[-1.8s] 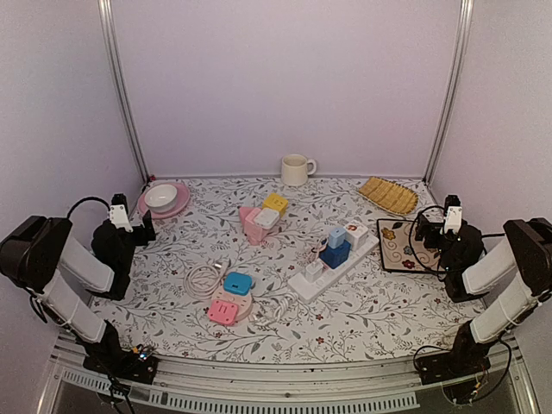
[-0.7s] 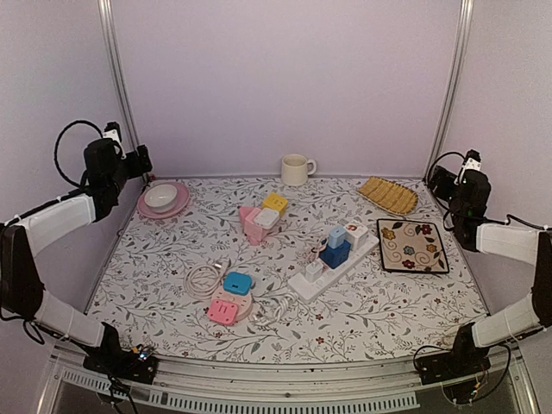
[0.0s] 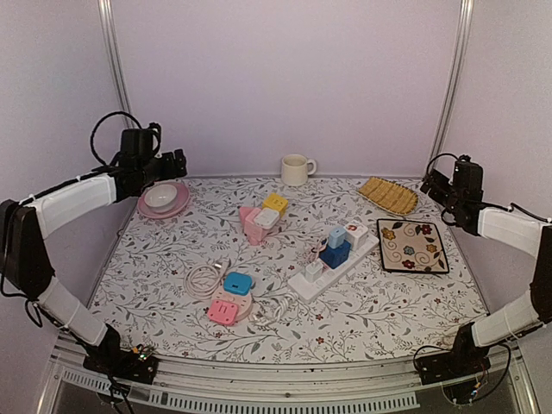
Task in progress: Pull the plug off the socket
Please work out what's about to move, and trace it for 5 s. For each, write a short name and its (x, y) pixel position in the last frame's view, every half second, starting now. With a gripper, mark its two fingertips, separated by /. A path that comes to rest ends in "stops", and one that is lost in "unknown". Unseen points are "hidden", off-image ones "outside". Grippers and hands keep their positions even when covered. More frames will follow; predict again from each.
white power strip: (334, 266) (334, 266) (334, 266) (334, 266) (330, 264) (319, 258) (310, 253) (308, 249) stops
small light blue plug: (336, 236) (336, 236) (336, 236) (336, 236) (333, 235) (321, 229) (313, 225) (310, 222) (307, 220) hidden hidden
dark blue cube adapter: (335, 253) (335, 253) (335, 253) (335, 253) (331, 250) (321, 243) (313, 238) (310, 235) stops
white cube adapter: (355, 235) (355, 235) (355, 235) (355, 235) (351, 233) (337, 226) (326, 221) (321, 218) stops
white charger with pink cable: (314, 270) (314, 270) (314, 270) (314, 270) (312, 268) (304, 262) (298, 258) (296, 255) (294, 252) stops
robot's left gripper: (155, 166)/(184, 160) (247, 188)/(276, 192) (312, 199)/(335, 211) (332, 221)/(345, 230) (335, 235)/(341, 239) (313, 222)/(320, 226) (311, 220)/(318, 223) (309, 217)/(316, 220) (304, 214)/(311, 216) (305, 214)/(312, 217) (305, 188)/(313, 192)
robot's right gripper: (426, 177)/(451, 193) (373, 206)/(401, 212) (357, 221)/(383, 222) (355, 227)/(380, 229) (353, 235)/(377, 238) (341, 224)/(364, 228) (320, 231)/(343, 234) (318, 226)/(342, 230) (317, 225)/(342, 228) stops

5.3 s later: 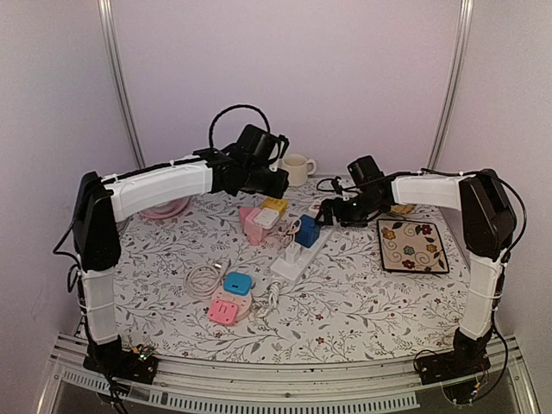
small light blue plug: hidden hidden (215, 231) (212, 242) stops
robot's left gripper: (276, 182)/(284, 184) (209, 208)/(216, 206) (214, 232)/(221, 230) (202, 240)/(222, 234) (208, 207)/(230, 204) (268, 193)/(291, 198) (301, 211)/(322, 220) (302, 218)/(321, 227) (299, 217)/(320, 226) (295, 225)/(314, 233) (297, 230)/(312, 239)
robot's right gripper: (318, 222)/(343, 224) (320, 209)/(347, 210) (319, 202)/(346, 203) (319, 203)/(346, 203) (319, 201)/(346, 202) (317, 203)/(343, 203) (315, 204)/(341, 202) (329, 202)/(355, 204) (330, 203)/(356, 205) (330, 204)/(356, 206) (320, 210)/(344, 207)

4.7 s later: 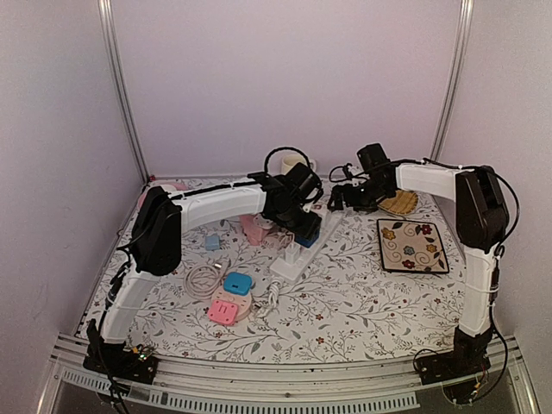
white power strip: (307, 246) (302, 256) (302, 256) (302, 256) (302, 257) (302, 256) (302, 256) (302, 256) (302, 256) (302, 256) (308, 256)
dark blue cube adapter: (307, 231) (301, 244) (301, 244) (301, 244) (302, 245) (301, 244) (301, 244) (301, 244) (301, 244) (302, 244) (309, 244)
white cube adapter: (318, 216) (317, 226) (317, 226) (317, 226) (318, 226) (321, 215) (339, 200) (347, 210) (345, 208) stops
white charger with pink cable: (292, 252) (281, 262) (281, 262) (281, 262) (281, 262) (281, 262) (281, 262) (281, 262) (281, 262) (281, 262) (288, 262)
robot's left gripper: (297, 226)/(314, 234) (293, 235)/(308, 245) (292, 236)/(307, 247) (293, 236)/(308, 247) (293, 236)/(307, 247) (293, 237)/(308, 247) (293, 237)/(308, 247) (293, 237)/(308, 247) (293, 237)/(308, 247) (293, 237)/(308, 247) (300, 237)/(315, 247)
robot's right gripper: (328, 207)/(353, 208) (319, 217)/(341, 211) (311, 223)/(330, 215) (312, 227)/(328, 220) (313, 226)/(327, 220) (314, 213)/(329, 206) (329, 193)/(344, 191) (344, 209)/(359, 212) (344, 203)/(365, 210) (342, 204)/(363, 209) (321, 225)/(343, 225)

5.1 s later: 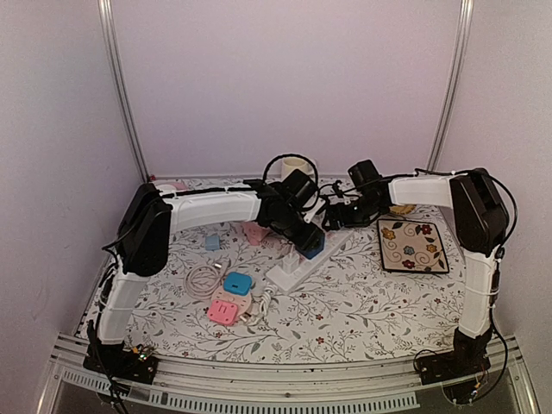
white power strip: (310, 256) (312, 255) (312, 255) (312, 255) (312, 255) (312, 255) (312, 254) (311, 254) (311, 254) (307, 241) (288, 234)
dark blue cube adapter: (311, 244) (315, 243) (315, 243) (315, 243) (315, 242) (314, 241) (315, 241) (316, 236) (318, 218) (310, 198) (308, 197)
white charger with pink cable: (291, 262) (294, 261) (294, 260) (295, 260) (296, 260) (296, 260) (294, 259) (294, 259) (295, 259) (292, 242) (279, 238)
robot's left gripper: (303, 236)/(319, 247) (307, 235)/(322, 246) (307, 235)/(322, 245) (307, 234)/(323, 244) (306, 232)/(322, 241) (305, 231)/(321, 239) (307, 231)/(322, 242) (306, 227)/(321, 236) (307, 209)/(324, 216) (296, 190)/(313, 196) (299, 193)/(313, 193)
robot's right gripper: (323, 226)/(345, 225) (332, 227)/(355, 224) (337, 233)/(360, 229) (336, 232)/(360, 228) (336, 231)/(360, 227) (336, 230)/(360, 226) (336, 230)/(360, 226) (335, 229)/(359, 226) (334, 229)/(358, 225) (330, 213)/(353, 213) (330, 211)/(353, 212)

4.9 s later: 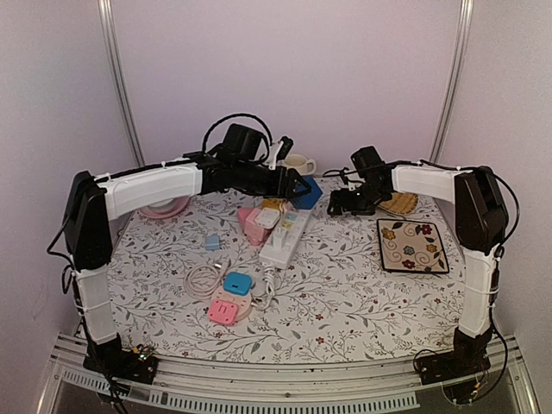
white power strip: (287, 234) (292, 237) (292, 238) (292, 238) (292, 238) (292, 238) (301, 240) (314, 243) stops
dark blue cube adapter: (305, 192) (325, 227) (317, 242) (313, 251) (313, 251) (313, 251) (319, 254) (329, 259) stops
white charger with pink cable: (279, 237) (283, 245) (283, 245) (284, 245) (284, 245) (283, 246) (288, 248) (298, 251) stops
robot's left gripper: (294, 190)/(309, 190) (322, 225)/(336, 229) (328, 230)/(349, 242) (299, 200)/(321, 208) (278, 227)/(295, 231) (277, 238)/(292, 242) (288, 240)/(296, 243) (299, 244)/(306, 248) (300, 244)/(307, 248) stops
robot's right gripper: (329, 212)/(352, 212) (352, 200)/(377, 203) (353, 203)/(378, 207) (349, 203)/(373, 206) (347, 203)/(371, 206) (345, 202)/(369, 205) (330, 202)/(353, 204) (321, 220)/(334, 221) (323, 229)/(324, 229) (326, 228)/(327, 229) (328, 226)/(329, 226)

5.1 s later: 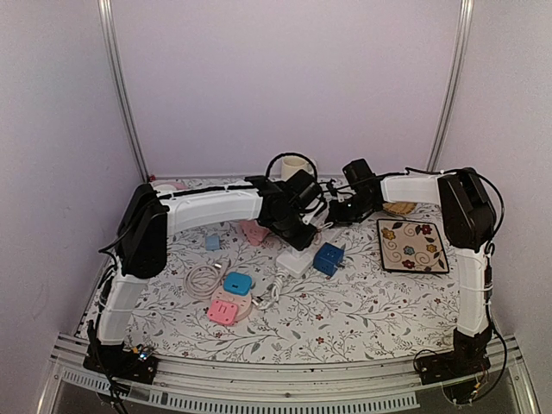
white charger with pink cable: (298, 249) (310, 240) (299, 219) (243, 204) (202, 224) (191, 237) (185, 241) stops
robot's left gripper: (302, 240)/(308, 245) (310, 228)/(317, 233) (297, 207)/(305, 210) (221, 185)/(228, 183) (197, 218)/(203, 215) (181, 233)/(198, 225) (164, 222)/(187, 211) (200, 200)/(227, 196) (253, 199)/(281, 205) (258, 215)/(285, 228) (254, 214)/(275, 225)
robot's right gripper: (328, 226)/(329, 226) (329, 226)/(330, 226) (329, 225)/(330, 225) (330, 220)/(332, 220) (329, 203)/(332, 203) (328, 204)/(333, 204) (322, 202)/(337, 204) (315, 193)/(338, 196) (315, 193)/(338, 196) (315, 197)/(339, 200) (316, 200)/(340, 203)

